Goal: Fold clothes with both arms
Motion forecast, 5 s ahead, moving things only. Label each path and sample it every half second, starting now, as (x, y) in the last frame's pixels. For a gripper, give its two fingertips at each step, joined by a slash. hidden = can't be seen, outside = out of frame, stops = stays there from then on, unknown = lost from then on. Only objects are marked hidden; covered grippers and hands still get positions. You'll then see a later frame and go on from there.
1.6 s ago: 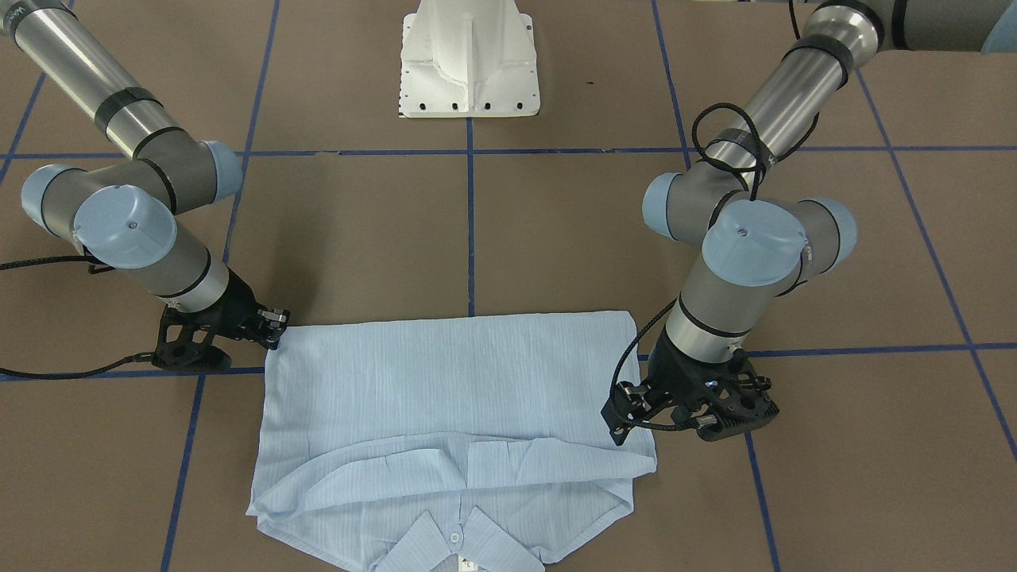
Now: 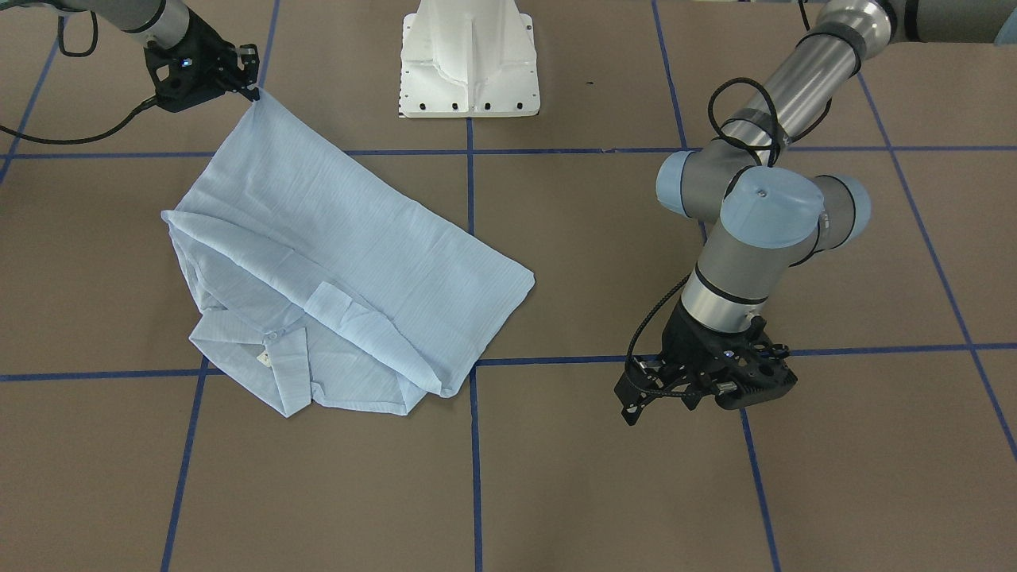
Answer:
light blue shirt: (332, 278) (334, 261) (335, 244) (335, 240) (335, 240) (335, 240) (335, 240) (335, 240) (334, 241) (334, 241) (365, 275)
robot's left gripper: (685, 407)/(629, 420) (682, 399)/(627, 410) (648, 378)/(593, 386) (570, 289)/(516, 294) (538, 236)/(489, 246) (533, 229)/(487, 241) (526, 238)/(481, 249) (521, 248)/(482, 258) (506, 253)/(487, 258) (496, 260)/(496, 260) (534, 311)/(534, 311)
robot's right gripper: (257, 97)/(256, 97) (283, 53)/(283, 53) (294, 69)/(268, 89) (250, 113)/(207, 141) (205, 160)/(157, 184) (200, 170)/(151, 194) stops

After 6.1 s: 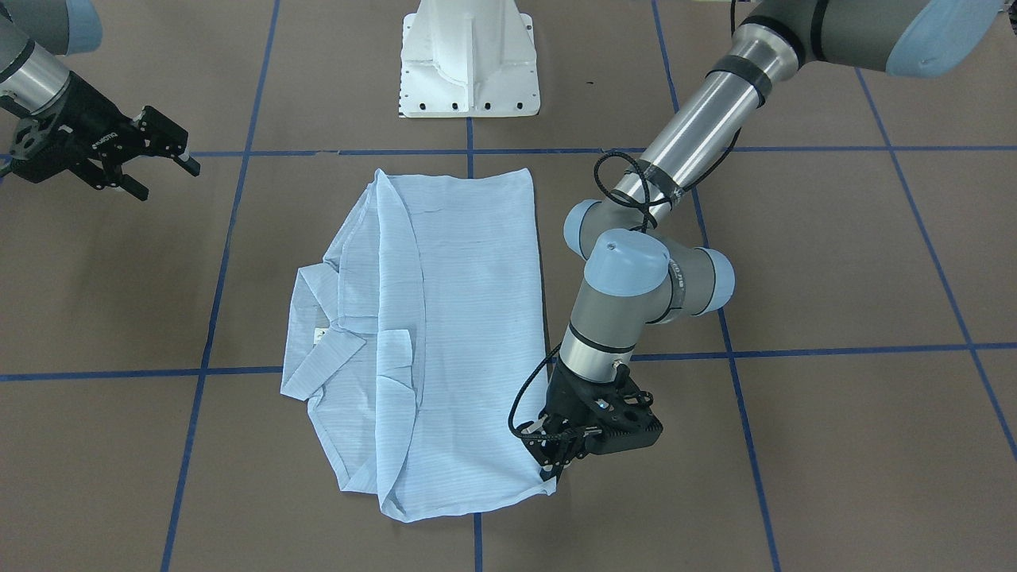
robot's left gripper: (548, 480)/(548, 480) (568, 483)/(536, 486) (618, 439)/(559, 442) (651, 363)/(593, 362) (646, 320)/(587, 318) (641, 316)/(582, 314) (632, 312)/(574, 309) (620, 308)/(563, 305) (611, 308)/(555, 305) (607, 306)/(551, 303) (568, 262)/(517, 262)
robot's right gripper: (197, 174)/(149, 197) (216, 193)/(166, 214) (262, 214)/(206, 231) (329, 212)/(270, 224) (405, 195)/(351, 205) (411, 195)/(360, 204) (405, 197)/(355, 206) (384, 212)/(332, 219) (317, 226)/(260, 231) (284, 223)/(223, 229) (318, 197)/(257, 203)

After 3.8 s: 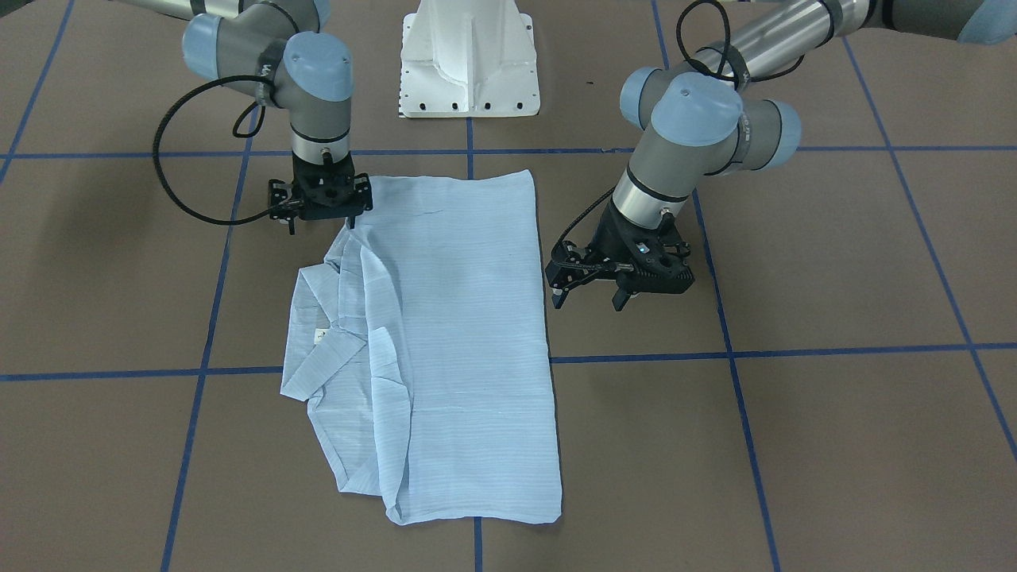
robot's left gripper: (614, 308)/(558, 306) (609, 308)/(553, 305) (587, 285)/(533, 283) (548, 218)/(499, 219) (536, 178)/(492, 183) (538, 179)/(496, 186) (537, 182)/(500, 189) (529, 184)/(504, 189) (515, 187)/(513, 187) stops
robot's right gripper: (348, 226)/(294, 231) (281, 224)/(221, 229) (304, 211)/(242, 218) (345, 176)/(287, 182) (362, 165)/(305, 170) (363, 164)/(307, 169) (364, 164)/(308, 169) (364, 164)/(308, 169) (364, 164)/(308, 169) (372, 162)/(318, 164) (402, 174)/(353, 164)

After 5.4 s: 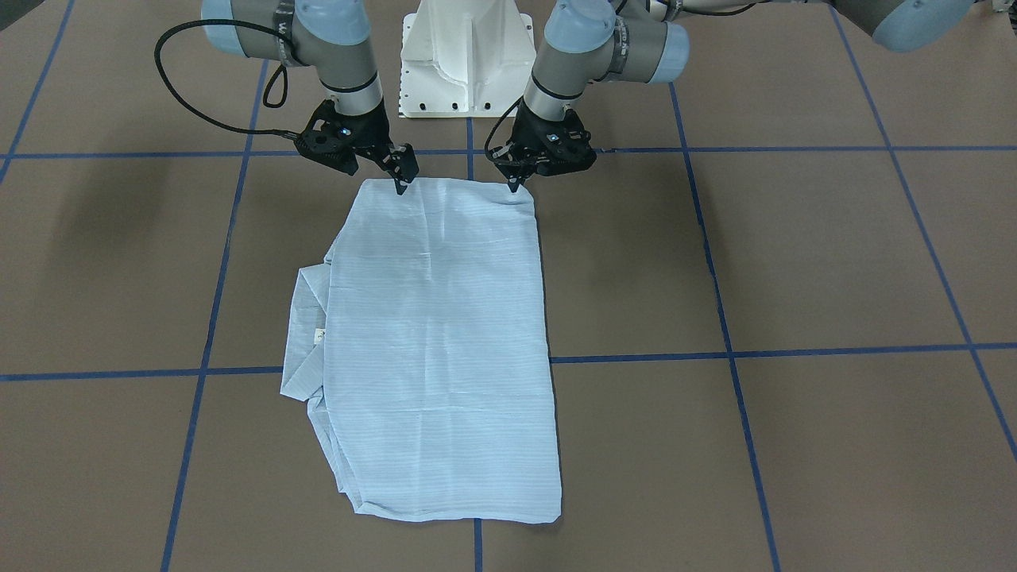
light blue shirt: (435, 353) (435, 353) (435, 353) (434, 353) (434, 352) (434, 346) (435, 340) (436, 324) (441, 275) (446, 226) (446, 246)
robot's left gripper: (514, 191)/(514, 191) (514, 191)/(514, 191) (514, 191)/(514, 191) (515, 191)/(514, 191) (515, 192)/(515, 192) (515, 192)/(514, 192) (513, 177)/(513, 178) (511, 144)/(511, 144) (523, 73)/(522, 73) (529, 56)/(529, 56) (530, 117)/(529, 117)
robot's right gripper: (400, 191)/(355, 174) (398, 196)/(355, 176) (399, 193)/(356, 174) (397, 194)/(360, 177) (386, 192)/(373, 186) (389, 190)/(388, 190) (396, 179)/(395, 178) (405, 139)/(404, 139) (410, 74)/(409, 73) (409, 72)/(408, 72) (390, 139)/(389, 139)

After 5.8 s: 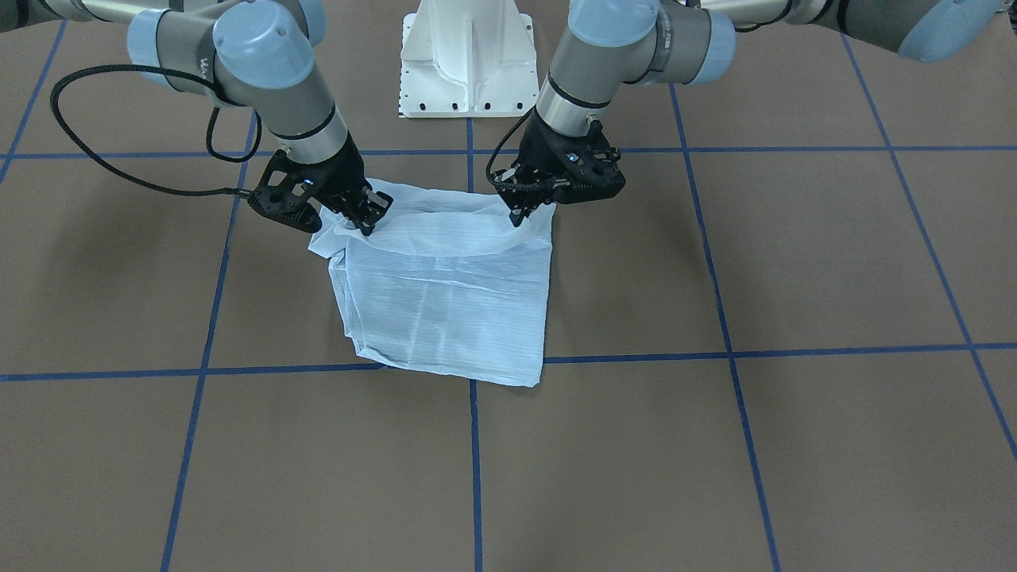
robot's left gripper: (517, 225)/(516, 225) (522, 263)/(522, 263) (523, 287)/(523, 287) (520, 317)/(520, 317) (524, 338)/(523, 338) (576, 364)/(538, 372) (668, 376)/(612, 383) (836, 359)/(773, 354) (1009, 308)/(931, 297) outside/(1004, 244) outside
robot's right gripper: (368, 232)/(367, 232) (364, 283)/(363, 282) (366, 324)/(365, 324) (370, 334)/(369, 333) (372, 338)/(365, 335) (388, 344)/(344, 332) (384, 336)/(324, 329) (240, 349)/(168, 351) (18, 324)/outside outside outside

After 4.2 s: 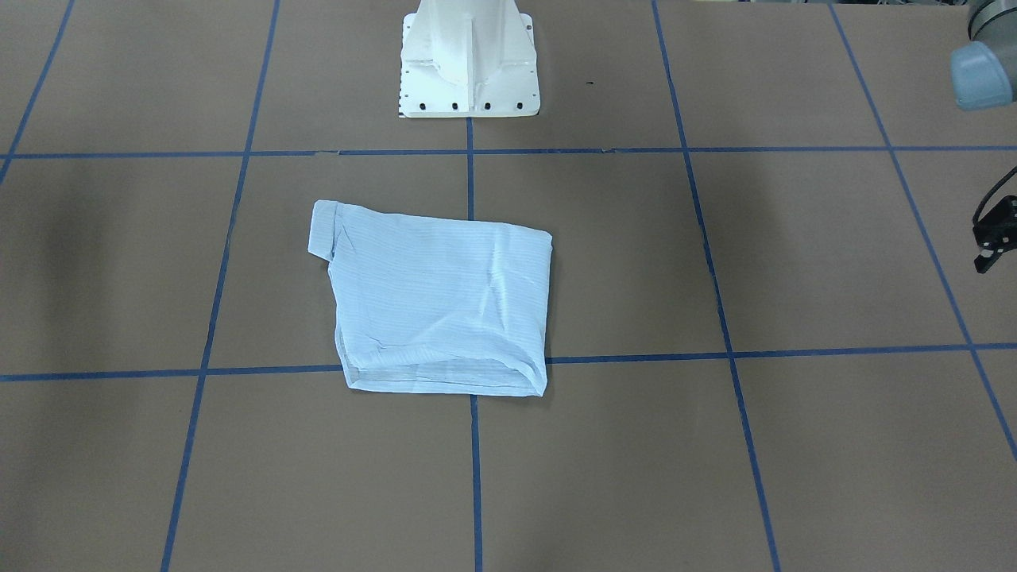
robot's left gripper: outside/(981, 270) outside/(1012, 245) outside outside outside outside stops

